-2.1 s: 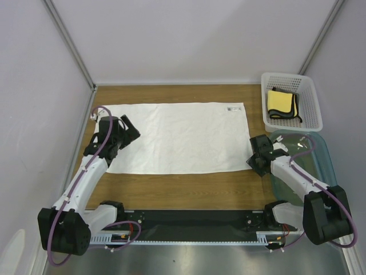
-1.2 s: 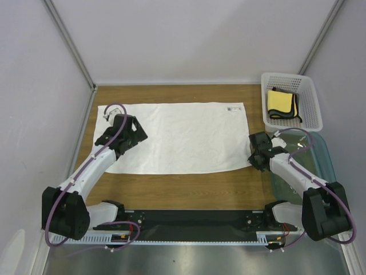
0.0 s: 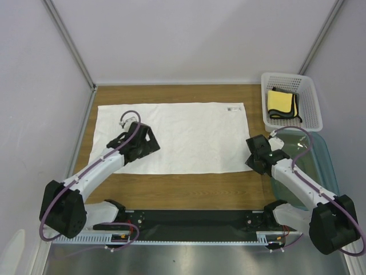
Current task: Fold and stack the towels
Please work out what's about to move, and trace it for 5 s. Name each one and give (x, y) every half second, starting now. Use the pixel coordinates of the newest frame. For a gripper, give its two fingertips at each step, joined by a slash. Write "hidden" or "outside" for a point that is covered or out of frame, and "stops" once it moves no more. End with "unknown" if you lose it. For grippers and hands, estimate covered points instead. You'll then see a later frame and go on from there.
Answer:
white towel: (173, 139) (173, 139) (173, 139) (173, 139) (173, 139) (172, 141) (171, 145) stops
robot's left gripper: (138, 155)/(156, 147) (162, 161)/(179, 161) (164, 168)/(178, 168) (166, 169)/(176, 169) (169, 169)/(174, 169) (169, 172)/(170, 172) (167, 176)/(168, 176) (168, 177)/(169, 177) stops
robot's right gripper: (251, 163)/(257, 167) (241, 146)/(252, 152) (239, 145)/(251, 151) (239, 146)/(251, 151) (230, 139)/(242, 144) (201, 119)/(213, 122) (169, 118)/(181, 120) (164, 118)/(175, 119) (168, 117)/(177, 116) (168, 113)/(177, 112) (170, 112)/(177, 113)

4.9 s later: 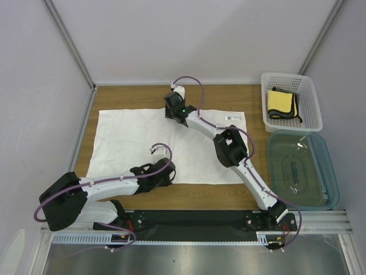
white towel: (170, 147) (169, 147) (166, 148) (158, 137) (150, 126) (161, 118) (186, 112) (211, 106) (177, 142) (166, 150) (157, 151)
robot's left gripper: (168, 179)/(169, 179) (167, 180)/(168, 180) (164, 179)/(164, 179) (156, 151)/(156, 151) (129, 136)/(129, 136) (115, 128)/(115, 128) (140, 124)/(140, 124) (182, 124)/(182, 124) (145, 165)/(145, 165) (123, 169)/(123, 169) (101, 175)/(109, 156)
robot's right gripper: (169, 113)/(177, 113) (173, 113)/(173, 113) (169, 110)/(169, 110) (161, 67)/(161, 67) (152, 59)/(152, 59) (150, 55)/(150, 55) (163, 53)/(163, 53) (223, 20)/(223, 20) (168, 79)/(168, 79) (149, 98)/(149, 98) (140, 96)/(155, 91)

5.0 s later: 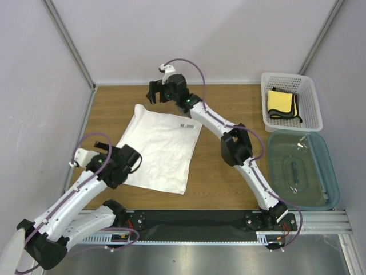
white towel: (157, 151) (156, 151) (156, 151) (160, 147) (173, 140) (189, 139) stops
robot's left gripper: (99, 169)/(108, 149) (122, 149)/(134, 138) (125, 161)/(126, 160) (120, 166)/(121, 166) (139, 128)/(139, 128) (158, 118)/(158, 118) (151, 114)/(162, 112) (144, 170)/(153, 165) (148, 173)/(157, 167) (152, 175)/(158, 171) (155, 173)/(156, 173)
robot's right gripper: (148, 96)/(163, 91) (182, 95)/(190, 94) (190, 120)/(190, 120) (197, 126)/(197, 126) (221, 147)/(221, 147) (231, 166)/(231, 166) (231, 138)/(237, 139) (227, 144)/(236, 147) (232, 157)/(242, 160) (233, 165)/(243, 169) (232, 166)/(241, 171)

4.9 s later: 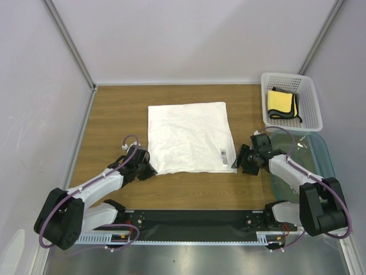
white towel: (190, 139) (189, 139) (187, 139) (184, 142) (182, 143) (182, 143) (181, 142) (179, 136) (178, 129) (178, 124) (179, 123)
robot's left gripper: (155, 173)/(156, 173) (152, 172)/(153, 172) (148, 174)/(149, 173) (143, 176)/(144, 175) (143, 175)/(144, 175) (143, 175)/(144, 175) (142, 173)/(143, 173) (137, 157)/(138, 156) (137, 140)/(138, 139) (133, 128)/(134, 128) (136, 121)/(137, 120)
robot's right gripper: (232, 167)/(243, 171) (232, 166)/(236, 169) (231, 168)/(232, 168) (227, 169)/(235, 174) (222, 171)/(231, 177) (219, 170)/(225, 174) (223, 171)/(224, 172) (222, 150)/(223, 151) (218, 131)/(219, 131) (212, 112)/(213, 112) (213, 113)/(213, 113)

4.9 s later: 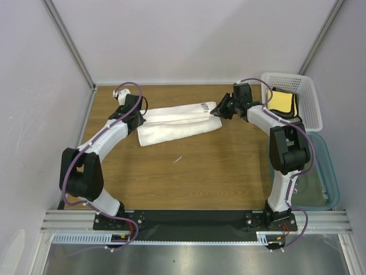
white towel: (178, 123) (181, 121) (181, 119) (184, 130) (188, 140) (192, 147) stops
robot's left gripper: (135, 121)/(136, 121) (138, 119)/(139, 118) (140, 117)/(141, 117) (147, 148)/(148, 148) (146, 163)/(147, 163) (144, 183)/(152, 180) (135, 157)/(150, 149) (143, 147)/(156, 142) (149, 147)/(160, 142) (154, 145)/(163, 142) (157, 147)/(159, 146)
robot's right gripper: (213, 113)/(213, 114) (213, 110)/(214, 111) (215, 112)/(216, 113) (228, 143)/(229, 144) (231, 160)/(232, 161) (235, 173)/(237, 174) (230, 146)/(244, 150) (232, 135)/(245, 139) (228, 137)/(238, 140) (227, 139)/(236, 142) (229, 141)/(232, 142)

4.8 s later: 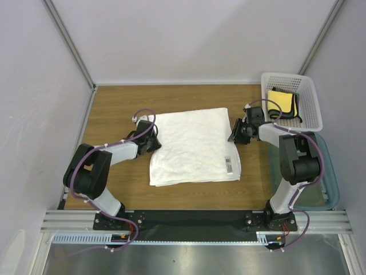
white towel: (193, 148) (193, 149) (193, 149) (187, 134) (180, 122) (185, 127) (191, 133) (191, 127) (194, 158) (194, 164) (194, 164)
robot's left gripper: (157, 146)/(160, 145) (150, 152)/(160, 148) (156, 150)/(156, 150) (151, 133)/(151, 133) (135, 111)/(135, 111) (142, 131)/(142, 131) (149, 128)/(149, 128) (150, 107)/(150, 107) (160, 159)/(161, 159) (135, 151)/(153, 144) (137, 167)/(154, 158)
robot's right gripper: (229, 140)/(233, 142) (229, 141)/(232, 142) (230, 142)/(230, 142) (227, 132)/(227, 132) (231, 107)/(231, 107) (234, 116)/(234, 116) (232, 121)/(232, 121) (232, 103)/(232, 103) (233, 160)/(236, 161) (233, 141)/(247, 147) (226, 139)/(240, 147)

